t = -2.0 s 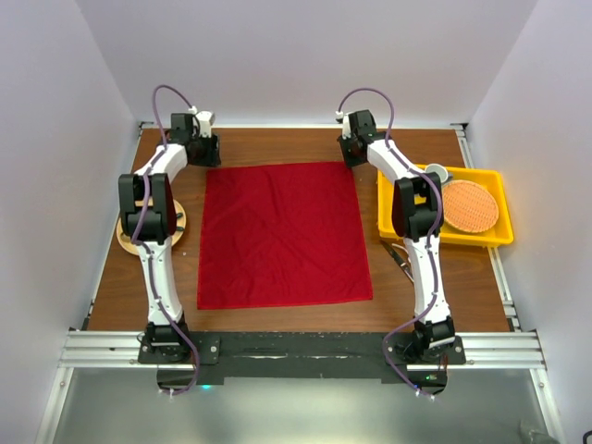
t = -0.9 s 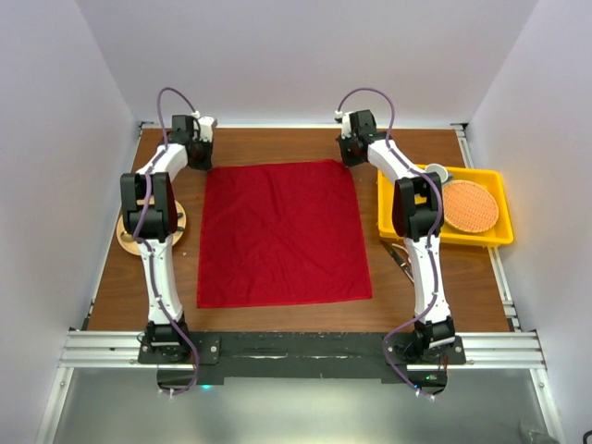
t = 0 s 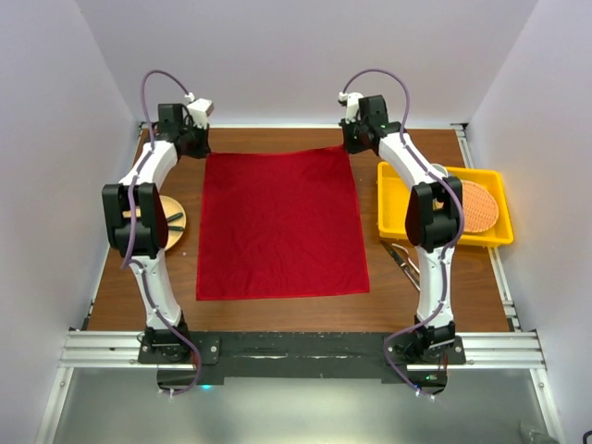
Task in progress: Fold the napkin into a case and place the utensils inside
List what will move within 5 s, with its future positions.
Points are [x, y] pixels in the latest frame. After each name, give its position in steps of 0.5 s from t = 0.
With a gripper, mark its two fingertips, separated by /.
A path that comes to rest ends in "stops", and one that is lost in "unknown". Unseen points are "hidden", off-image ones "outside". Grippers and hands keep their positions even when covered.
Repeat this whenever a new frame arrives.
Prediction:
red cloth napkin: [281, 227] [281, 235] [283, 255] [283, 258] stops
robot's left gripper: [209, 151]/[209, 151] [203, 183]/[203, 183] [204, 239]/[204, 239] [202, 249]/[202, 249] [200, 260]/[200, 260] [202, 267]/[202, 267] [204, 274]/[206, 280] [204, 267]/[207, 277] [202, 286]/[203, 297] [202, 292]/[202, 294] [200, 293]/[200, 293]
robot's right gripper: [345, 148]/[345, 148] [352, 172]/[352, 172] [367, 228]/[367, 228] [364, 243]/[364, 243] [359, 256]/[359, 256] [362, 258]/[362, 258] [365, 278]/[369, 264] [362, 275]/[367, 262] [367, 278]/[372, 267] [369, 279]/[374, 268] [372, 281]/[377, 268]

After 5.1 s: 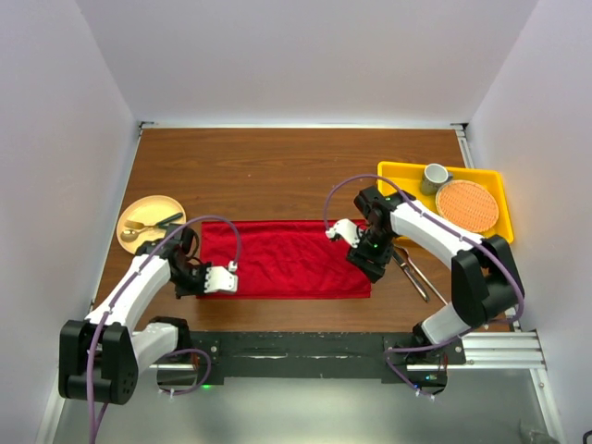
robot's left gripper: [200, 293]/[200, 293] [206, 285]/[205, 295] [206, 277]/[207, 288] [206, 276]/[207, 287] [206, 276]/[207, 287] [206, 279]/[206, 289] [203, 287]/[201, 296] [201, 294]/[201, 294] [199, 288]/[198, 294] [217, 222]/[220, 228] [222, 218]/[226, 223]
robot's right gripper: [372, 281]/[377, 268] [372, 295]/[373, 281] [363, 293]/[363, 281] [364, 296]/[363, 284] [363, 288]/[363, 288] [361, 289]/[361, 289] [360, 292]/[360, 292] [361, 293]/[361, 293] [361, 297]/[360, 288] [332, 252]/[334, 243] [321, 237]/[324, 228]

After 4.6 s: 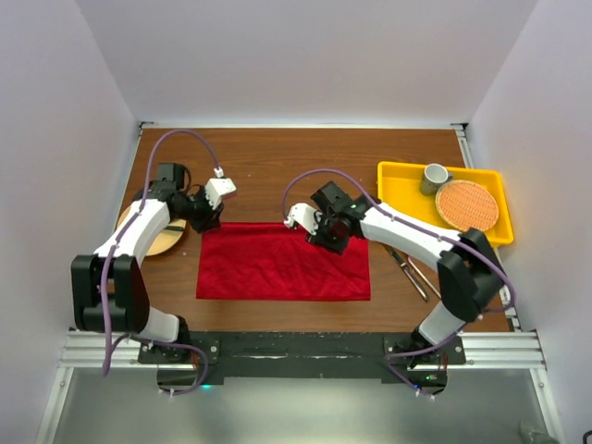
red cloth napkin: [283, 262] [283, 262] [283, 262] [283, 262] [283, 261] [283, 257] [280, 246] stops
robot's left gripper: [219, 221]/[221, 225] [222, 217]/[226, 222] [223, 214]/[228, 221] [221, 220]/[224, 224] [222, 223]/[222, 224] [222, 223]/[222, 223] [216, 211]/[216, 211] [206, 177]/[224, 195] [241, 200]/[261, 201] [260, 213]/[274, 200] [268, 204]/[277, 191]
robot's right gripper: [330, 251]/[332, 243] [320, 230]/[324, 221] [337, 227]/[340, 217] [338, 231]/[340, 222] [340, 225]/[342, 216] [340, 222]/[340, 222] [333, 206]/[333, 206] [317, 196]/[332, 173] [281, 187]/[302, 186] [272, 194]/[289, 201] [280, 202]/[295, 211]

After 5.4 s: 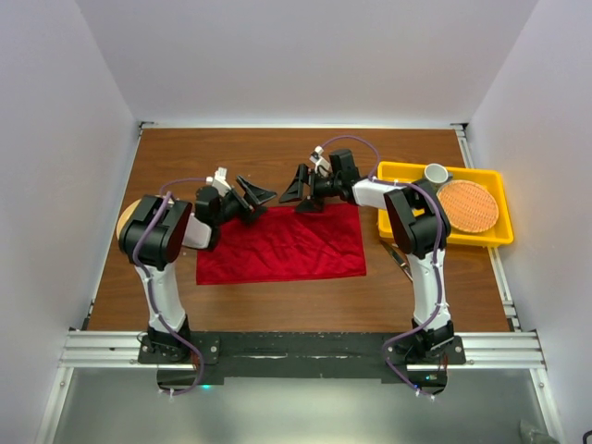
red cloth napkin: [280, 243] [280, 243] [280, 243] [282, 243] [282, 242] [282, 242] [281, 242] [281, 242] [293, 240] [307, 240] [314, 241]
robot's left gripper: [266, 207]/[275, 194] [241, 206]/[250, 192] [233, 202]/[245, 189] [227, 176]/[232, 177] [214, 227]/[221, 227] [196, 242]/[207, 242] [198, 245]/[205, 245] [201, 243]/[201, 243] [231, 218]/[231, 218] [289, 225]/[289, 225] [293, 214]/[306, 216]
robot's right gripper: [281, 201]/[296, 210] [286, 201]/[300, 210] [288, 200]/[302, 209] [309, 200]/[320, 198] [335, 231]/[344, 227] [345, 234]/[353, 231] [353, 233]/[362, 230] [355, 235]/[365, 231] [355, 237]/[363, 234] stops

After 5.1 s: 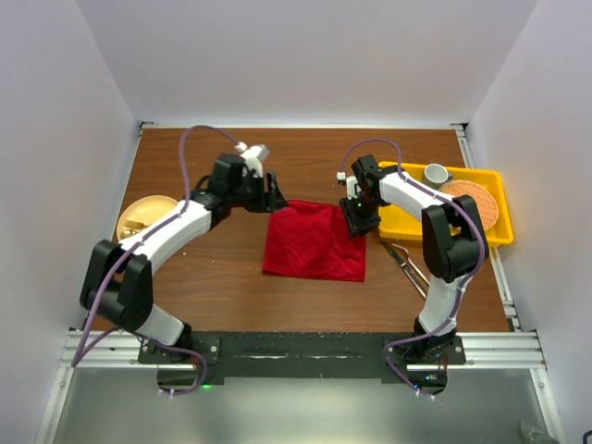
red cloth napkin: [314, 241] [311, 242] [304, 243] [273, 233] [272, 235] [271, 239] stops
robot's left gripper: [274, 204]/[288, 206] [264, 233]/[273, 233] [259, 239]/[259, 239] [236, 183]/[244, 191] [255, 215]/[260, 225] [259, 234]/[261, 241] [254, 241]/[256, 246] [253, 242]/[255, 248] [253, 246]/[253, 248] [258, 238]/[258, 238] [254, 244]/[255, 249]
robot's right gripper: [351, 238]/[359, 236] [347, 237]/[355, 235] [345, 232]/[354, 229] [334, 221]/[346, 216] [326, 233]/[332, 231] [315, 260]/[324, 259] [310, 231]/[317, 230] [302, 230]/[308, 230] [301, 227]/[305, 227] [295, 227]/[305, 228] [295, 226]/[304, 227]

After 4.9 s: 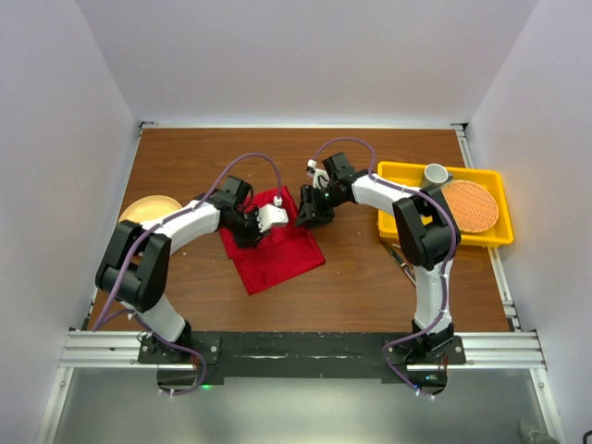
robot's right gripper: [295, 227]/[304, 228] [295, 228]/[303, 229] [293, 228]/[304, 230] [294, 228]/[300, 229] [293, 228]/[301, 229] [292, 228]/[302, 230] [298, 223]/[313, 224] [315, 245]/[328, 245] [319, 249]/[330, 248] [321, 258]/[325, 258] [325, 257]/[325, 257]

